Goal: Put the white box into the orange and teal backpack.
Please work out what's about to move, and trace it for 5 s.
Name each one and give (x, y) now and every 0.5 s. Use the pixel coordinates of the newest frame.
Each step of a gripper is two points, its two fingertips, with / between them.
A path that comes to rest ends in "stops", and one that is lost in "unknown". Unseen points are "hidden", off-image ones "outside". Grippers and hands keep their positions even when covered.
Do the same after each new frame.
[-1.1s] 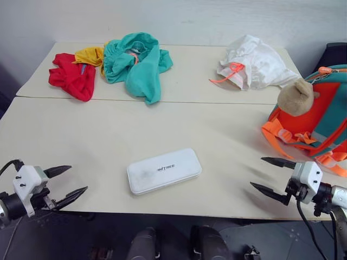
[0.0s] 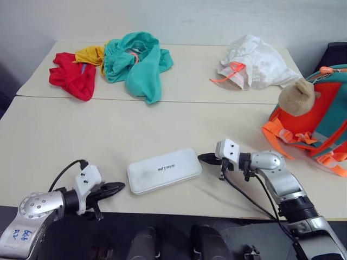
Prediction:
white box: (164, 171) (170, 170) (176, 168) (176, 168) (171, 168) (160, 167) (143, 163) (140, 156) (121, 134) (107, 123) (110, 118)
orange and teal backpack: (322, 115) (322, 115) (322, 115) (322, 115) (322, 115) (322, 115) (321, 114) (317, 111) (308, 108) (249, 114) (219, 120)
beige plush zipper charm: (296, 97) (296, 97) (296, 97) (296, 97) (296, 97) (296, 97) (295, 97) (286, 92) (268, 81) (195, 109) (165, 132)
left gripper: (124, 184)/(125, 186) (134, 171)/(135, 174) (133, 162)/(133, 164) (139, 158)/(134, 162) (152, 161)/(145, 166) (149, 167)/(144, 171) (131, 168)/(128, 172) (129, 165)/(126, 169) (115, 144)/(114, 150) (103, 133)/(102, 139) (105, 130)/(104, 136)
right gripper: (198, 157)/(198, 158) (206, 168)/(206, 170) (217, 174)/(217, 176) (217, 171)/(217, 173) (211, 172)/(211, 174) (234, 172)/(228, 176) (328, 156)/(300, 168) (323, 123)/(297, 131) (272, 107)/(265, 110) (215, 128)/(213, 135) (198, 146)/(198, 154)

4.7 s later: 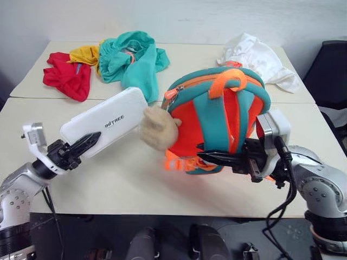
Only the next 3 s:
white box: (105, 122) (113, 115) (157, 114) hidden hidden hidden hidden
beige plush zipper charm: (159, 129) (169, 133) (168, 137) (164, 134) (158, 122) (152, 113) (145, 107)
left gripper: (101, 132)/(100, 138) (108, 128)/(106, 135) (146, 119)/(146, 131) (181, 112)/(181, 126) (166, 114)/(164, 137) (146, 115)/(144, 136) (143, 111)/(143, 117)
right gripper: (197, 146)/(197, 154) (200, 147)/(200, 154) (199, 145)/(199, 152) (197, 145)/(197, 152) (198, 142)/(197, 148) (199, 139)/(198, 145) (198, 137)/(197, 143)

